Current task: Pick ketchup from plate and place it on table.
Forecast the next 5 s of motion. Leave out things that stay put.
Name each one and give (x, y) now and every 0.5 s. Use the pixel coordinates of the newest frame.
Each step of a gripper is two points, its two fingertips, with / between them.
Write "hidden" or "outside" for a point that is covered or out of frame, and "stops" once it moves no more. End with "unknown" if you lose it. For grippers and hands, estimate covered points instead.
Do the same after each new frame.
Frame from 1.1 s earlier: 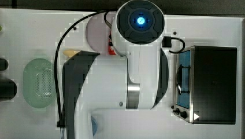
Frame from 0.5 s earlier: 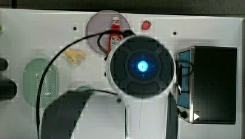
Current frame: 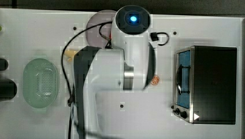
red ketchup bottle: (115, 37) hidden hidden hidden (108, 36) (114, 34) (114, 33) hidden hidden hidden hidden
gripper: (133, 65)/(114, 55) (127, 66)/(109, 61) (124, 52)/(107, 50) (126, 48)/(110, 47) (122, 48)/(108, 47) (121, 44)/(108, 43) (121, 43)/(110, 42) (124, 43)/(112, 42) (131, 38)/(117, 35) (142, 60)/(127, 54) (137, 79)/(125, 74)

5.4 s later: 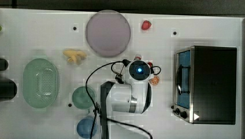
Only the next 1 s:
gripper: (134, 86)/(123, 81) (135, 84)/(121, 78) (138, 75)/(122, 68)

